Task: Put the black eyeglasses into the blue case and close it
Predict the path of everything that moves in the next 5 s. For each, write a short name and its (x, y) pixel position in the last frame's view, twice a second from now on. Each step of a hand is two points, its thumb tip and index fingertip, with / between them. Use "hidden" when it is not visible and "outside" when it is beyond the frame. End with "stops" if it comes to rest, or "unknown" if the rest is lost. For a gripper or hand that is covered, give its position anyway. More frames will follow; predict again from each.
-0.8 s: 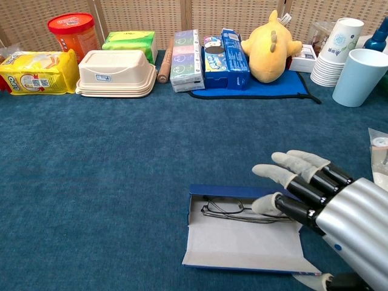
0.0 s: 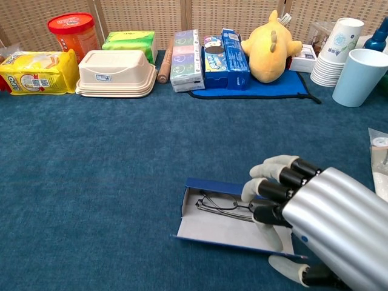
blue glasses case: (239, 217) (235, 201) (221, 189) (208, 182) (206, 181) (206, 181) (206, 181) (206, 181) (210, 186) (234, 138) (261, 134)
black eyeglasses: (238, 207) (235, 199) (219, 188) hidden hidden hidden hidden hidden hidden hidden hidden
silver robot hand: (271, 260)/(279, 249) (270, 225)/(279, 210) (255, 199)/(262, 182) (230, 184)/(222, 162) (216, 175)/(202, 150) (216, 161)/(191, 126) (236, 195)/(184, 139) (224, 205)/(175, 156) (216, 199)/(184, 169) (235, 151)/(213, 117) (268, 139)/(246, 104)

